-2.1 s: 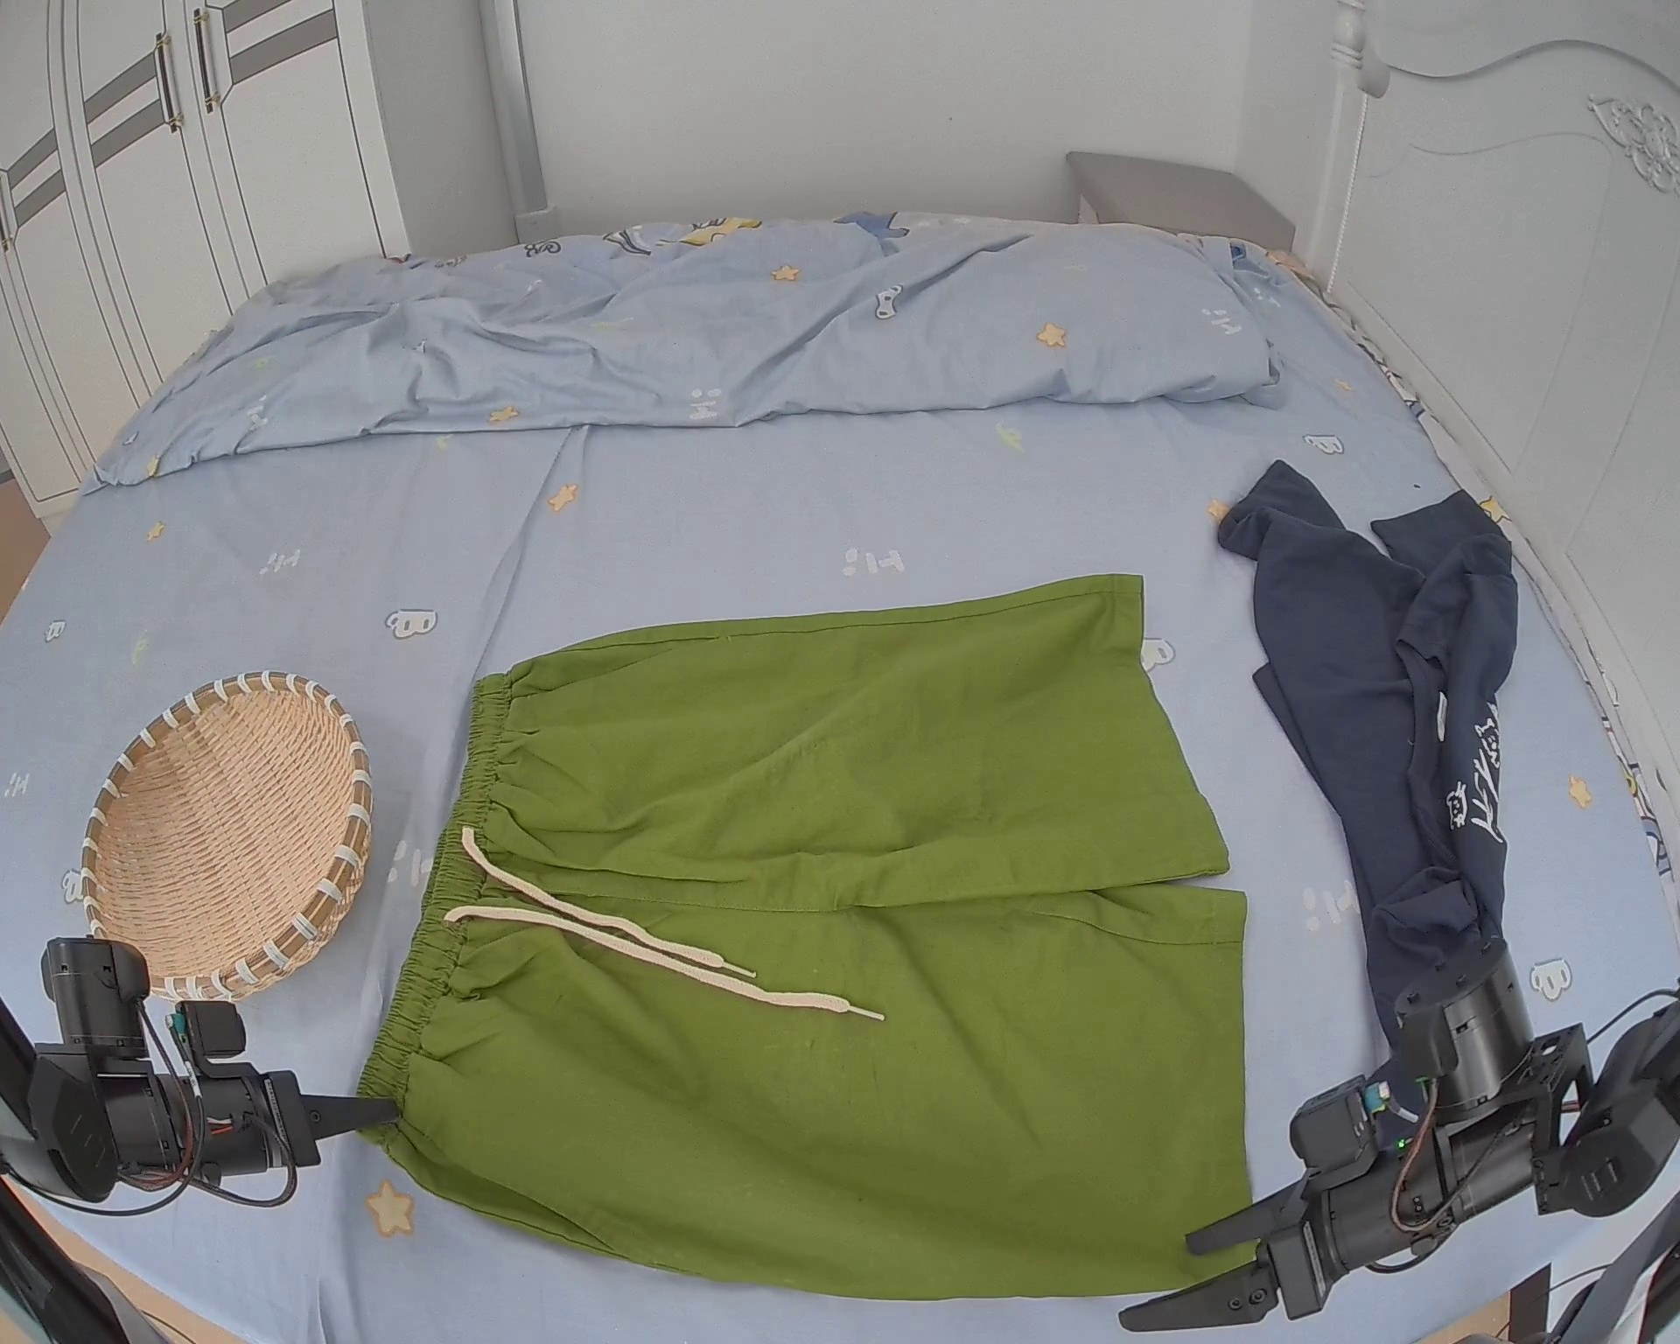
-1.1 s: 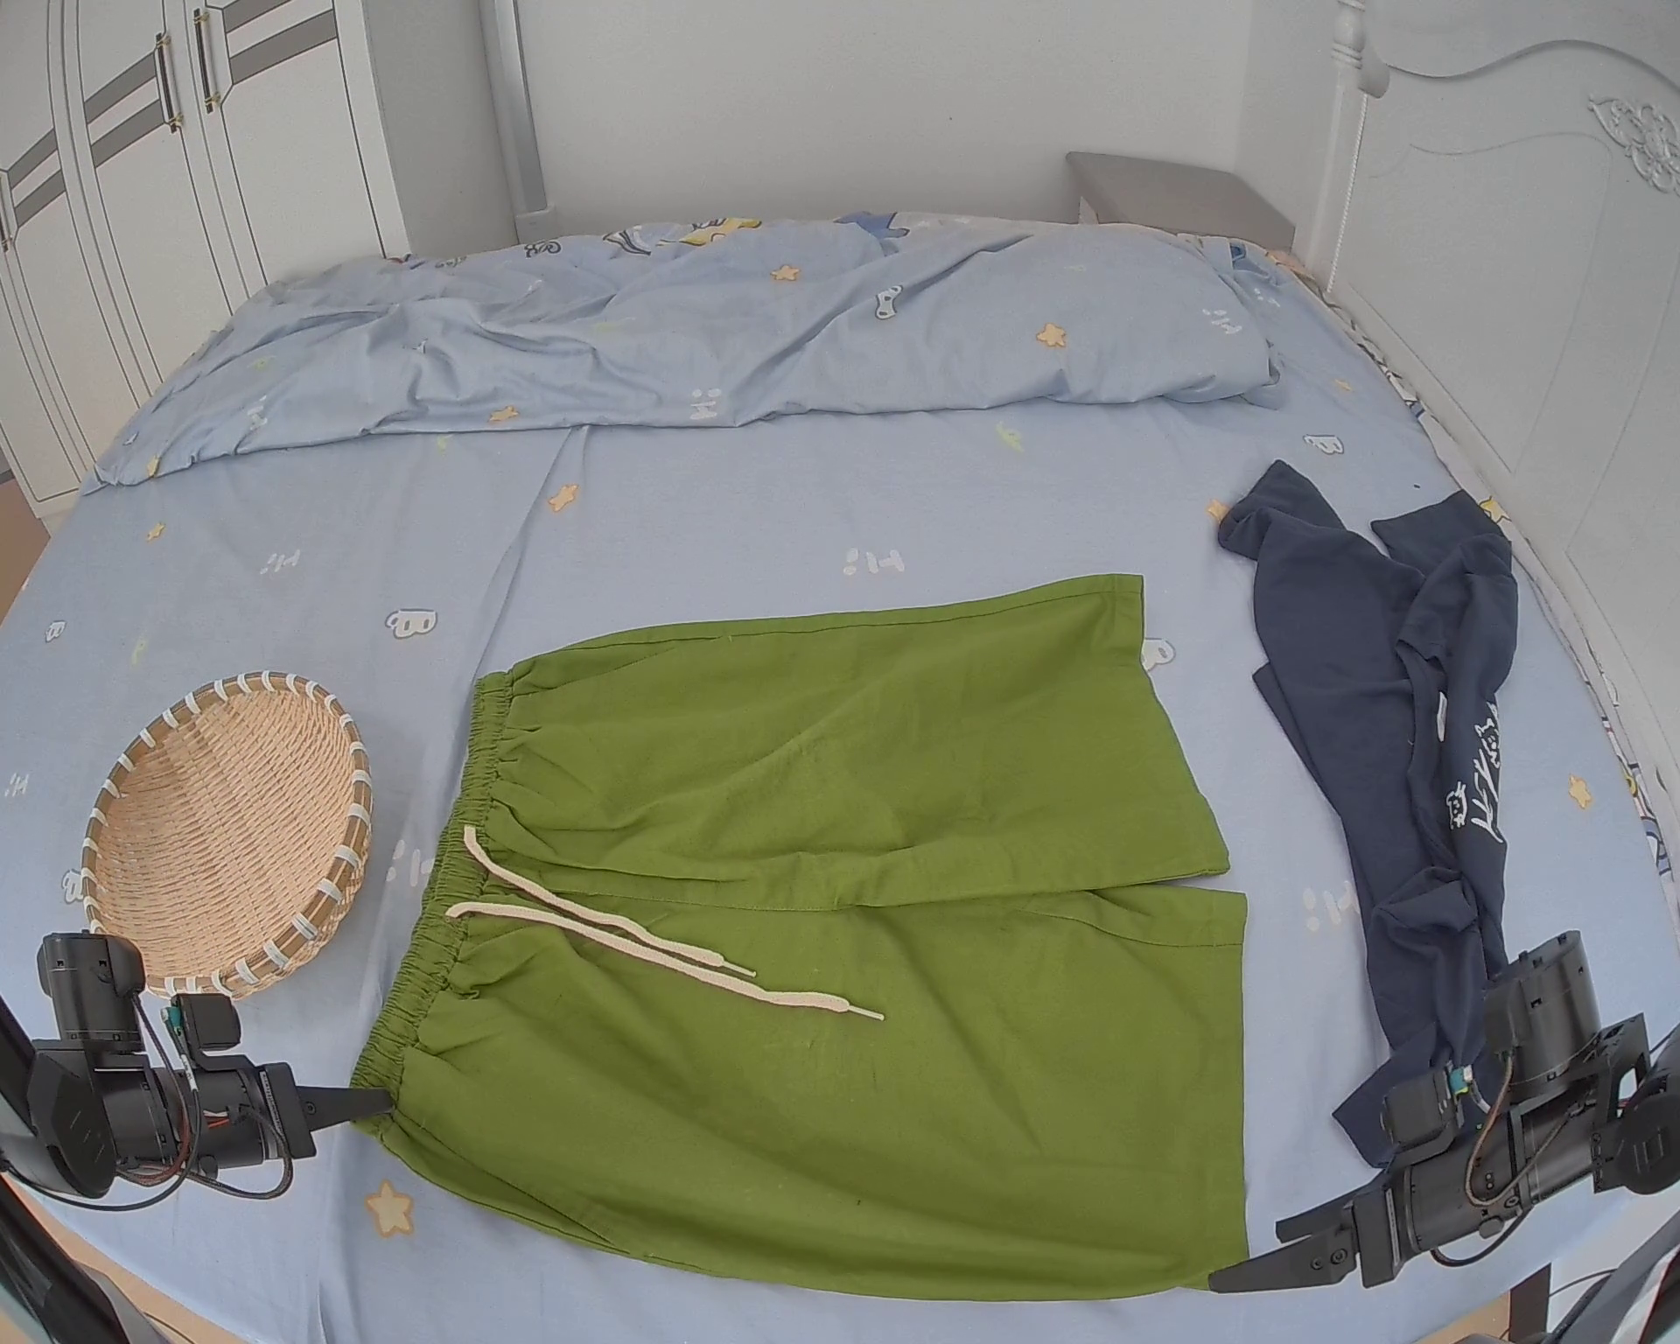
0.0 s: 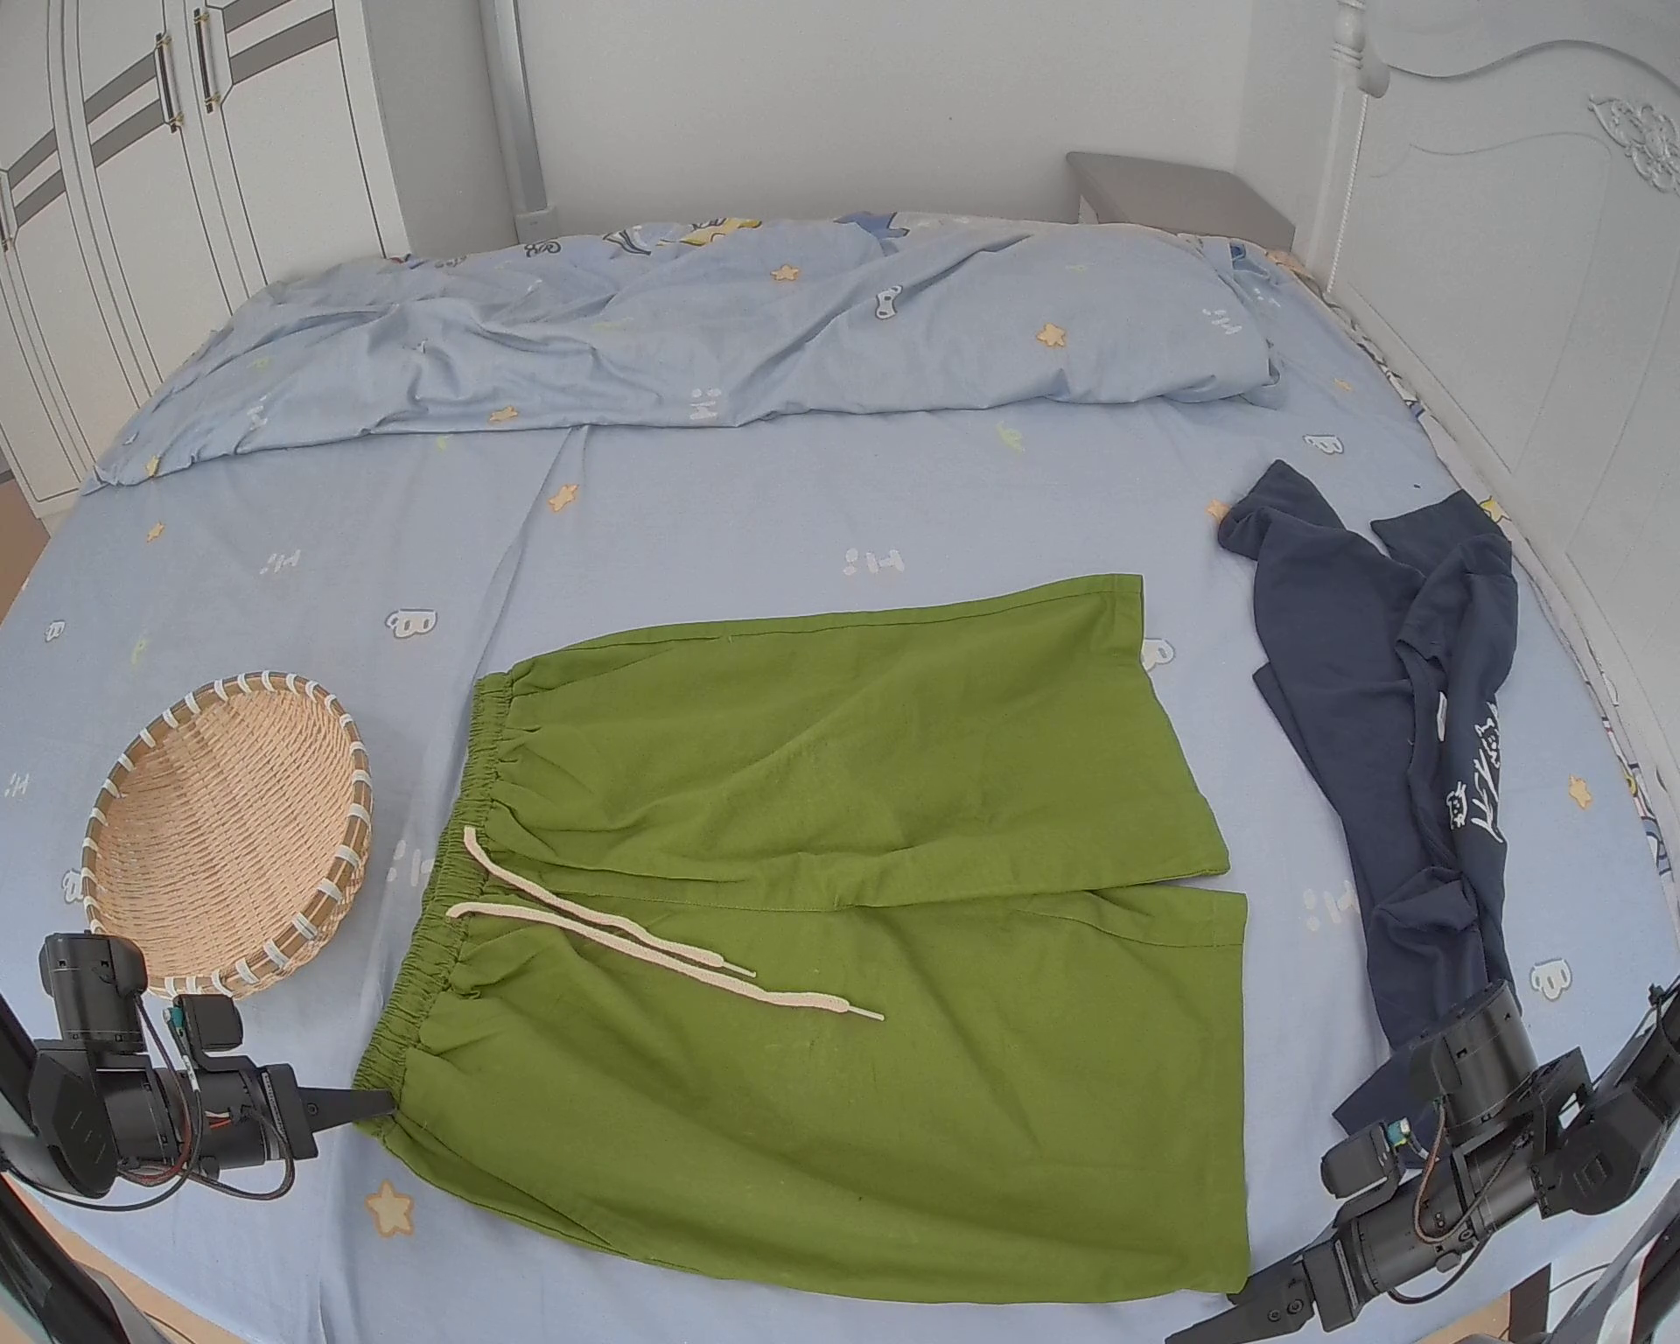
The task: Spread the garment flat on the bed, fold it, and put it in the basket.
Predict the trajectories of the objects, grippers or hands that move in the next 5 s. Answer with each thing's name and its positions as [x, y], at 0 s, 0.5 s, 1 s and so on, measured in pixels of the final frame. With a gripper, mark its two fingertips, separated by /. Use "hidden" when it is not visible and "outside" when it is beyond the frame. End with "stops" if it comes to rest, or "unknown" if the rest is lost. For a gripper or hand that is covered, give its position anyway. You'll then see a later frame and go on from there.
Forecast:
green drawstring shorts: [840, 945] [840, 945] [840, 945] [840, 947] [835, 922] [827, 878] [819, 835] [835, 794] [845, 774] [845, 748] [842, 731]
robot's left gripper: [374, 1090]/[380, 1089] [374, 1089]/[380, 1088] [374, 1090]/[380, 1089] [373, 1089]/[379, 1089] [371, 1087]/[376, 1085] [377, 1070]/[382, 1064] [327, 927]/[332, 918] [305, 839]/[309, 829] [304, 781]/[308, 770] [329, 697]/[334, 686] [361, 672]/[366, 662]
robot's right gripper: outside/[1221, 1296] [1137, 1320]/[1195, 1272] [1145, 1313]/[1204, 1271] [1182, 1292]/[1188, 1288] [1196, 1286]/[1200, 1283] [1262, 1171]/[1266, 1170] [1341, 879]/[1344, 881] [1372, 802]/[1374, 804] [1367, 710]/[1369, 714] [1297, 576]/[1301, 581] [1276, 518]/[1280, 522]

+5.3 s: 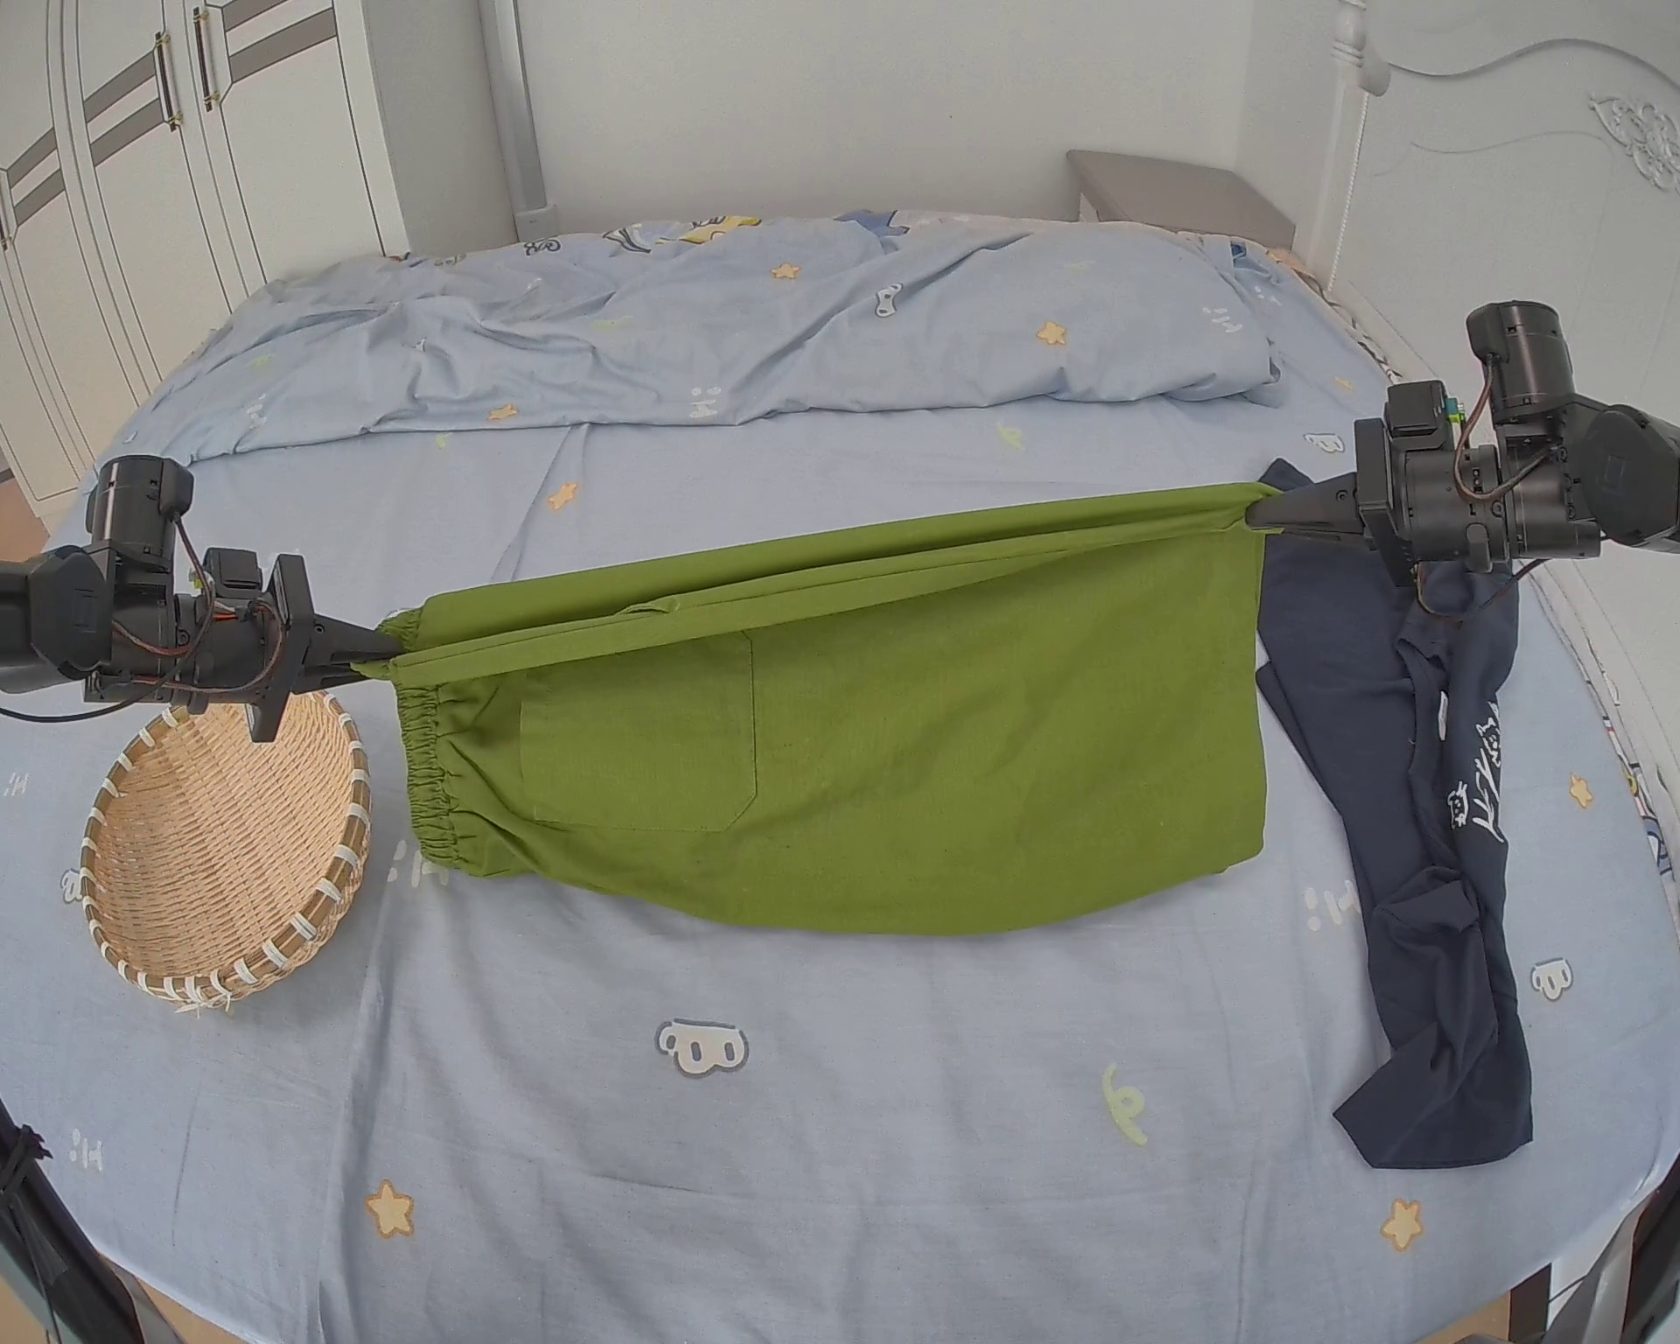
robot's left gripper: [376, 657]/[381, 648] [405, 655]/[411, 646] [423, 661]/[428, 652] [430, 694]/[471, 630] [457, 661]/[507, 566] [484, 608]/[531, 512] [468, 629]/[517, 534] [437, 705]/[498, 621] [446, 725]/[510, 654] [450, 760]/[517, 698] [489, 780]/[543, 713]
robot's right gripper: [1263, 518]/[1266, 522] [1230, 537]/[1233, 540] [1207, 581]/[1211, 584] [1164, 594]/[1217, 633] [1170, 690]/[1225, 726] [1202, 688]/[1252, 724] [1208, 680]/[1258, 716] [1209, 675]/[1258, 711] stops

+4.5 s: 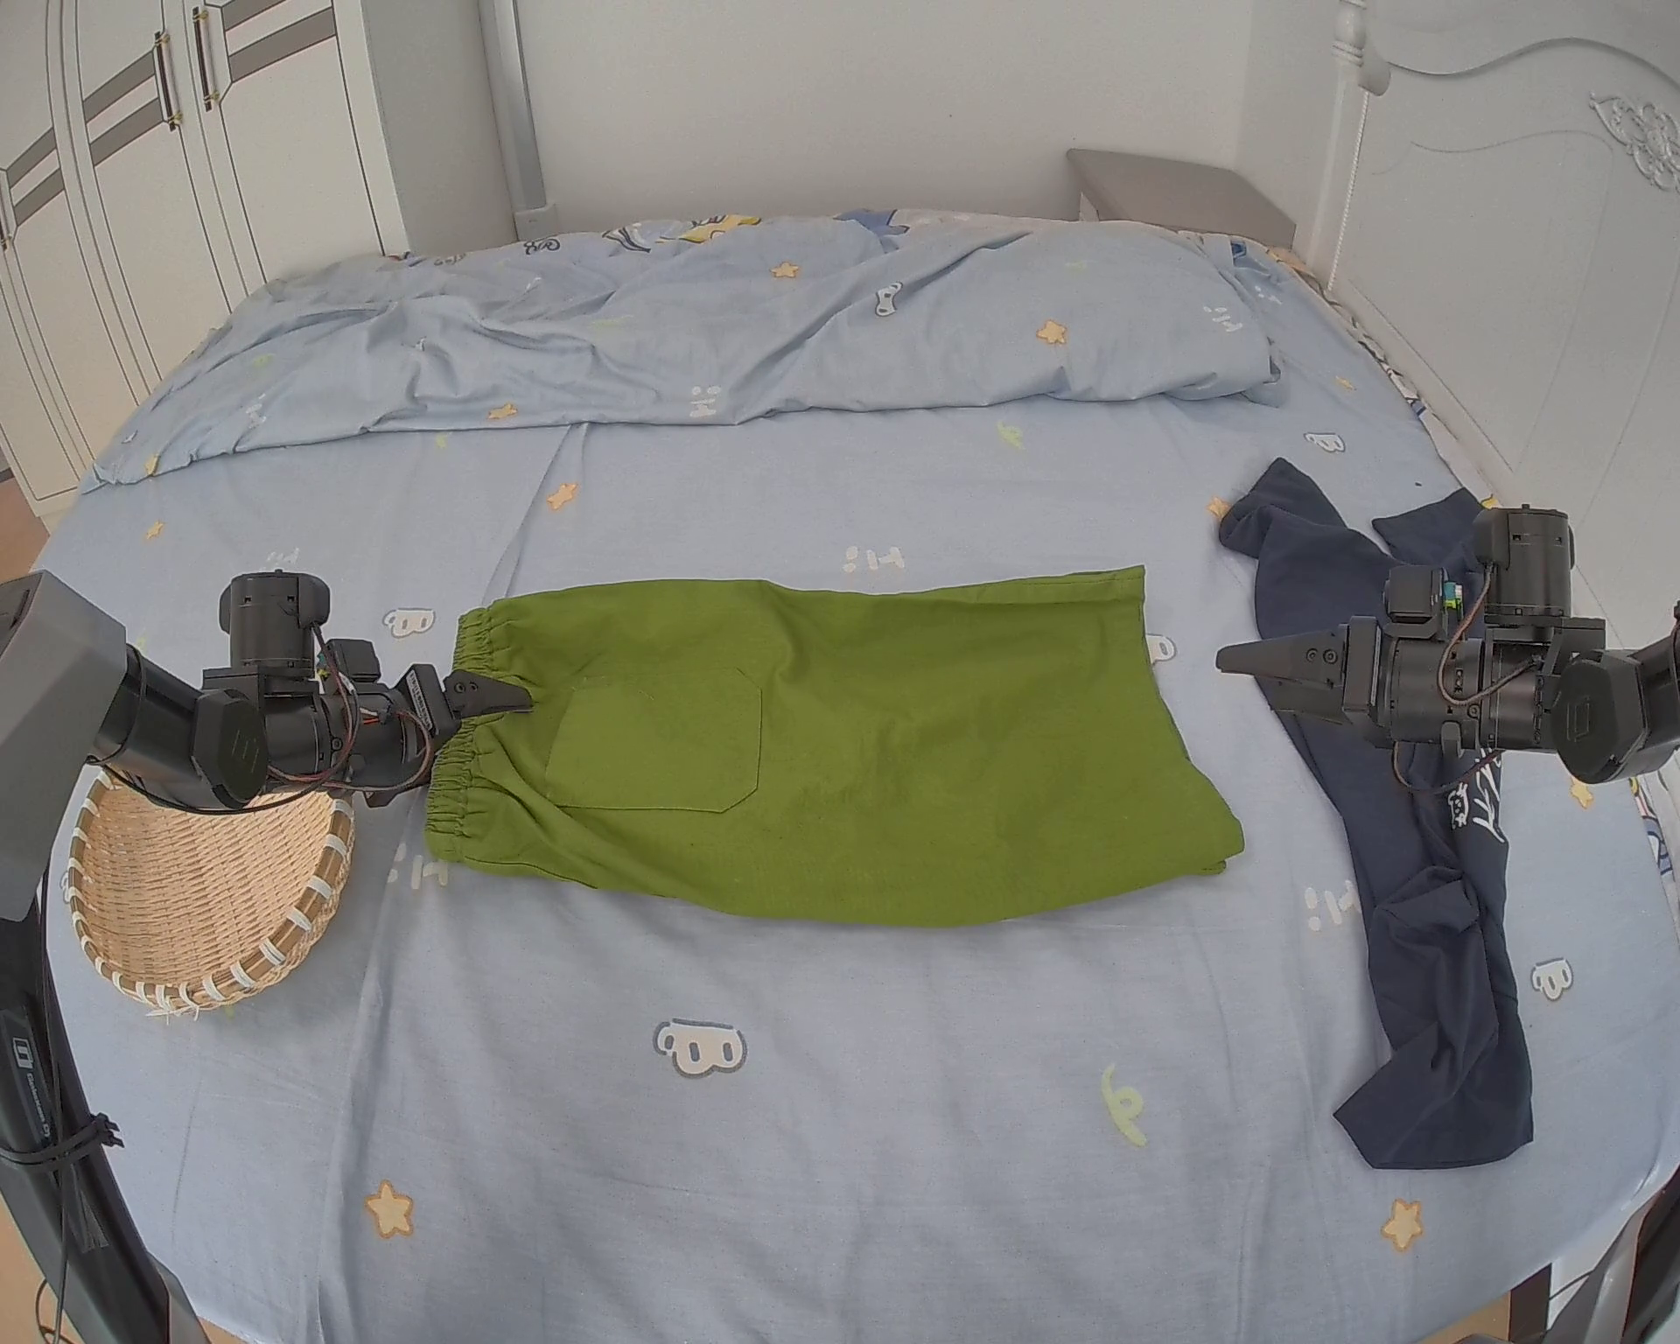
green drawstring shorts: [827, 746] [827, 746] [824, 748] [820, 744] [817, 741] [814, 738] [815, 739] [816, 740] [822, 786] [830, 893] [831, 1054]
robot's left gripper: [450, 760]/[517, 698] [489, 780]/[543, 713] [511, 764]/[528, 743] [509, 744]/[517, 733] [495, 719]/[504, 708] [491, 712]/[499, 701] [493, 713]/[501, 702] [493, 715]/[501, 704] [492, 756]/[501, 744] [463, 865]/[473, 856] [441, 1061]/[452, 1055]
robot's right gripper: [1214, 664]/[1263, 700] [1211, 667]/[1260, 702] [1213, 664]/[1262, 699] [1211, 655]/[1264, 694] [1160, 694]/[1219, 727] [1120, 761]/[1181, 790] [1086, 797]/[1141, 829] [1150, 776]/[1155, 781] [1176, 792]/[1181, 798] [1219, 911]/[1223, 916] [1229, 1125]/[1232, 1127]

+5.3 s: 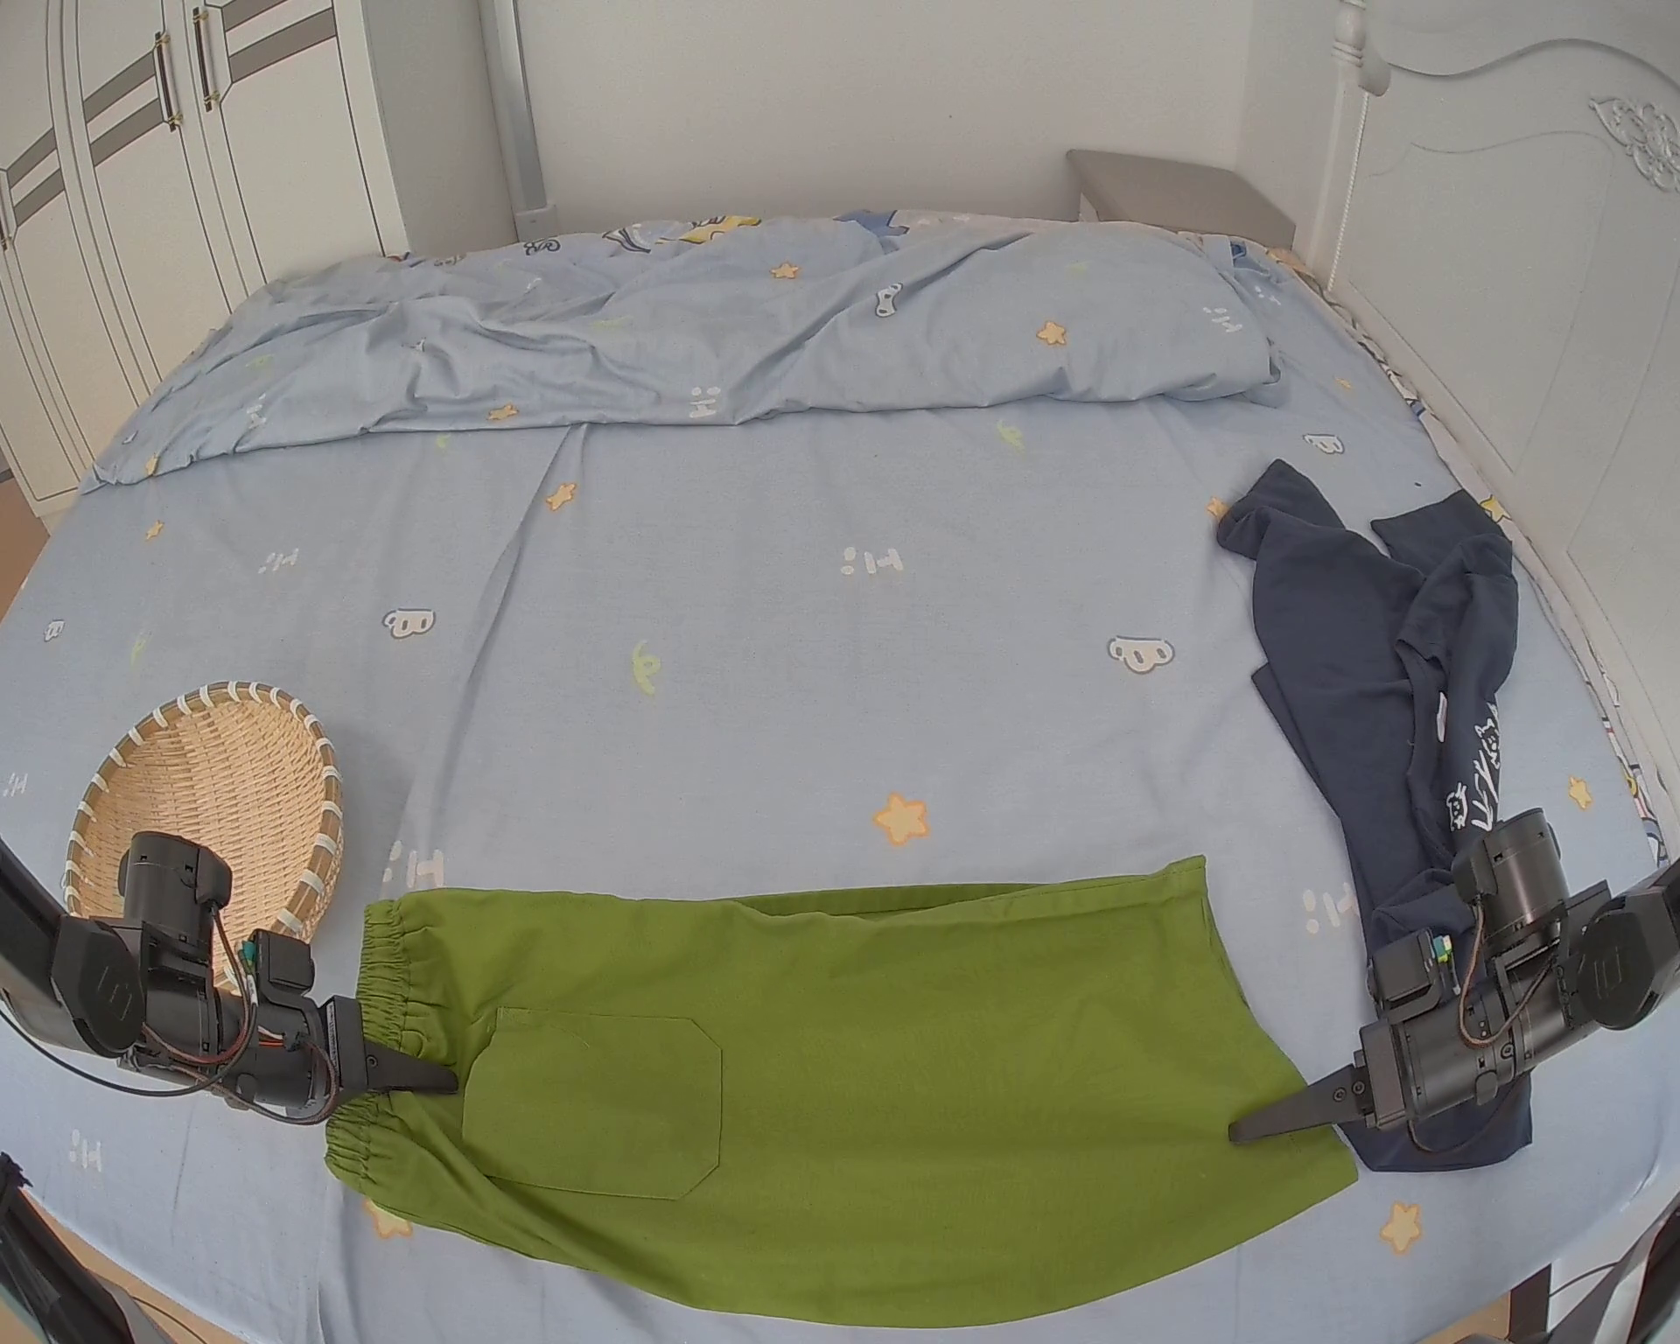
green drawstring shorts: [830, 1095] [809, 1102] [735, 1084] [686, 1071] [674, 1066] [682, 1056] [740, 1050] [805, 1070] [830, 1101] [839, 1108] [845, 1108]
robot's left gripper: [432, 1076]/[442, 1071] [422, 1077]/[434, 1073] [339, 1044]/[354, 1041] [224, 942]/[239, 941] [243, 932]/[261, 931] [367, 911]/[391, 913] [610, 952]/[642, 950] [798, 988]/[833, 985] [884, 1012]/[919, 1008] [891, 1045]/[1107, 1003] [764, 1020]/[925, 937]
robot's right gripper: [1228, 1131]/[1232, 1131] [1216, 1116]/[1251, 1125] [1285, 924]/[1312, 969] [1317, 851]/[1336, 903] [1309, 861]/[1328, 909] [1300, 876]/[1321, 921] [1287, 896]/[1309, 936] stops

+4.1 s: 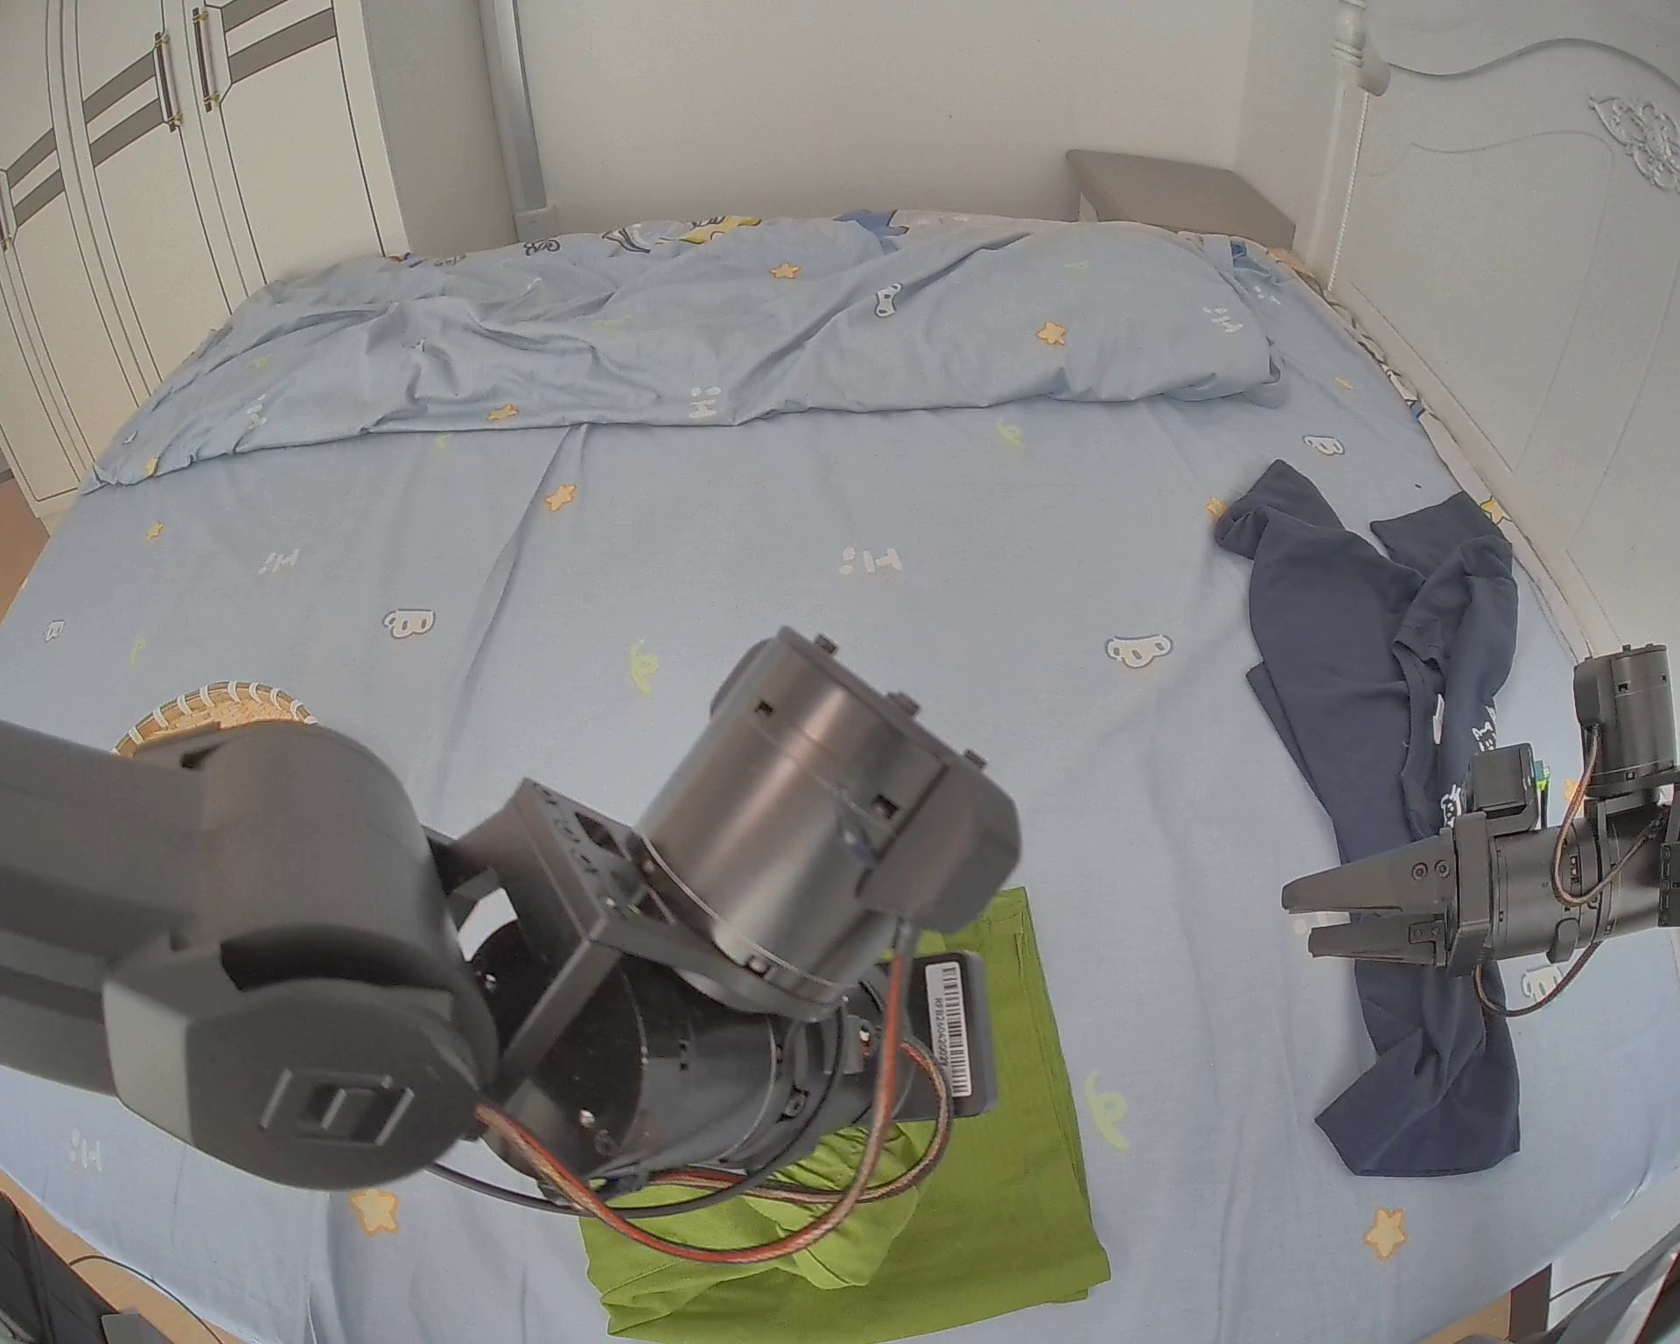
green drawstring shorts: [835, 1108] [840, 1108] [846, 1108] [850, 1108] [850, 1108] [850, 1108] [773, 1053] [697, 999] [620, 945] [574, 921] [563, 907]
round wicker basket: [205, 850] [205, 850] [205, 850] [205, 850] [205, 850] [205, 850] [205, 849] [205, 847] [205, 845] [219, 847] [285, 857]
robot's left gripper: [894, 1031]/[938, 1026] [896, 1042]/[1110, 991] [704, 1044]/[847, 970] [595, 1072]/[689, 1022] [604, 1115]/[699, 1066] [699, 1107]/[791, 1064] [737, 1115]/[775, 1096] [656, 1109]/[666, 1105] [545, 887]/[556, 882] [499, 862]/[510, 856] [503, 846]/[514, 841]

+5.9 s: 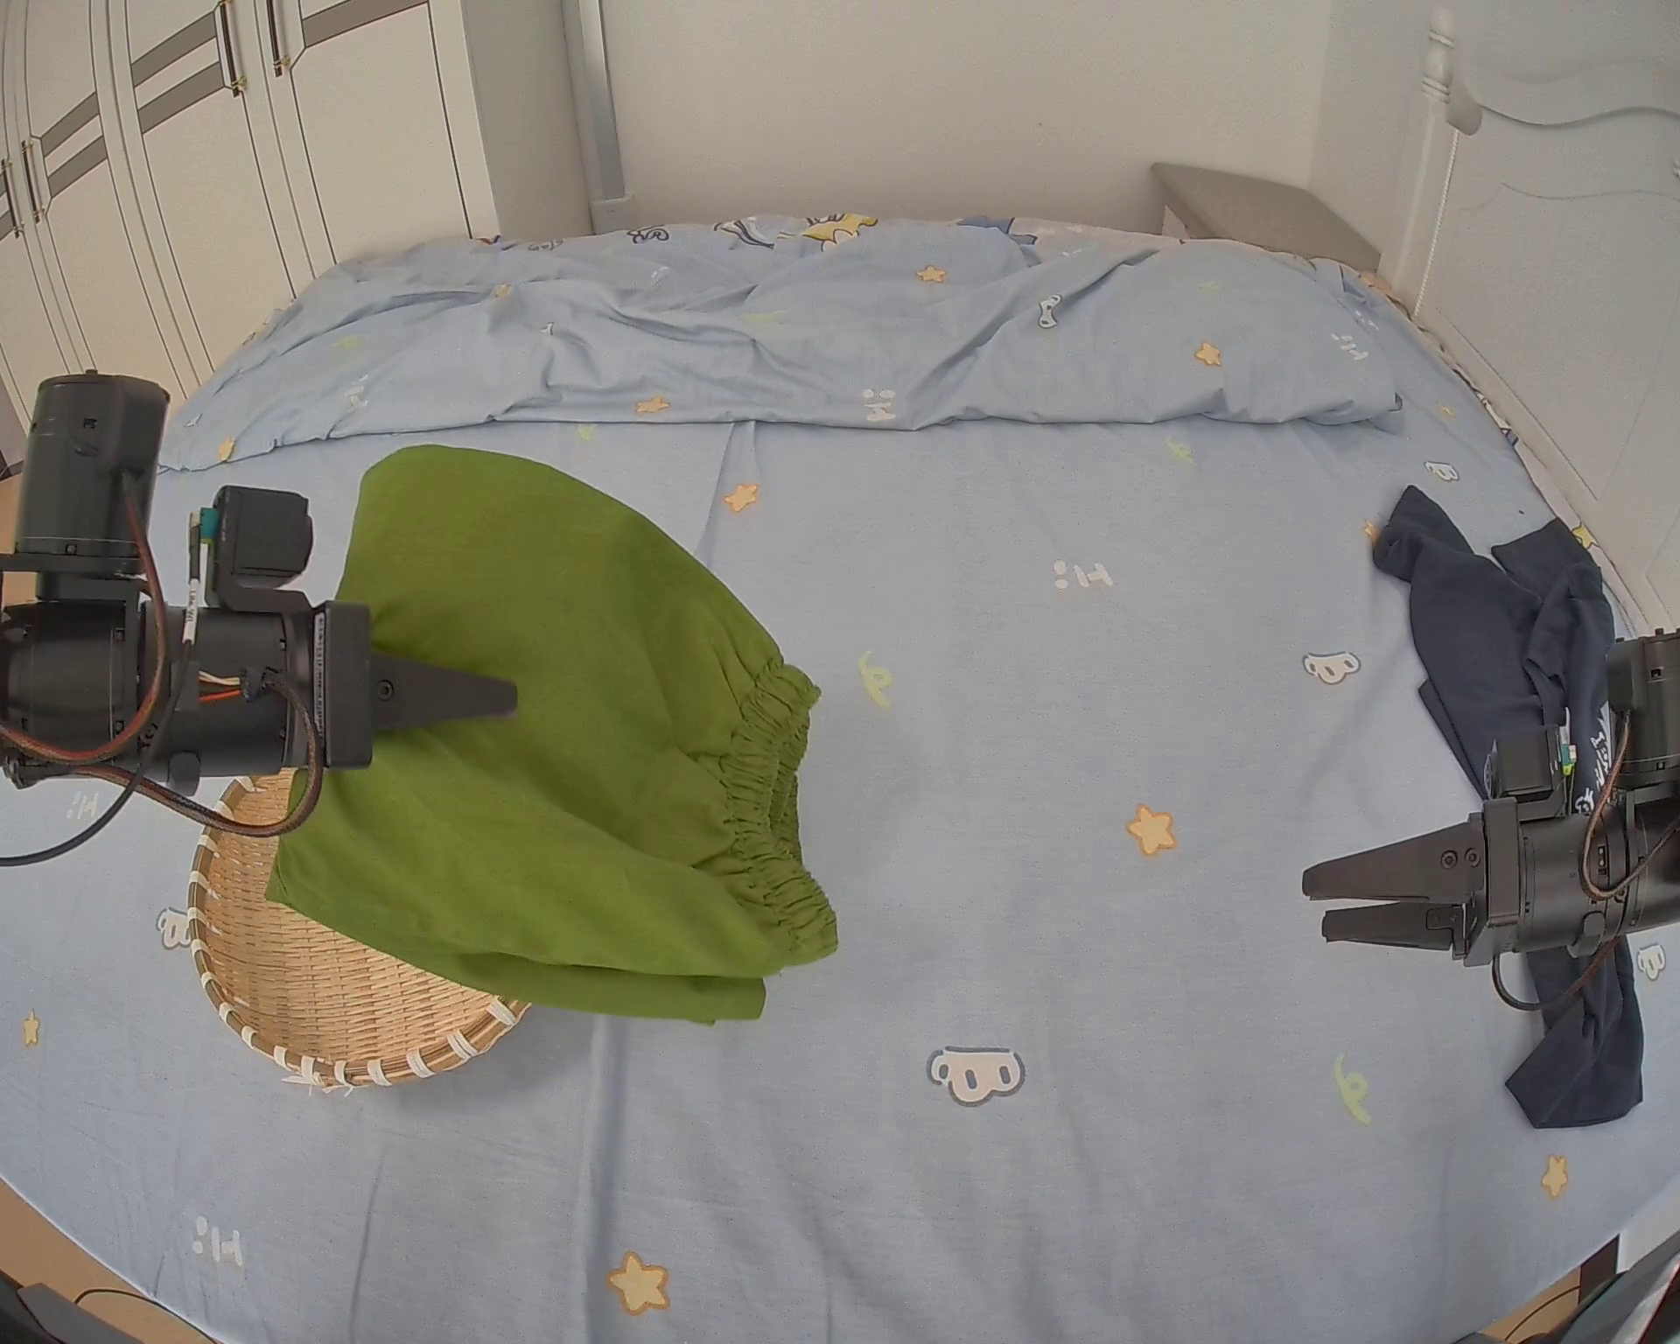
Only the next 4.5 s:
green drawstring shorts: [543, 748] [499, 791] [454, 833] [404, 848] stops
robot's left gripper: [492, 678]/[503, 677] [341, 574]/[350, 570] [324, 793]/[331, 787] [312, 869]/[320, 862] [317, 856]/[326, 848] [231, 814]/[305, 738] [96, 673]/[169, 583] [18, 928]/[61, 910] [114, 1165]/[207, 1250] [72, 1120]/[192, 1191]
robot's right gripper: [1300, 887]/[1318, 926] [1302, 886]/[1319, 925] [1303, 887]/[1320, 925] [1306, 889]/[1320, 925] [1302, 894]/[1318, 929] [1301, 897]/[1317, 930] [1354, 939]/[1390, 898] [1486, 1135]/[1519, 1031] [1500, 1295]/[1551, 1167] [1598, 1114]/[1674, 1064]

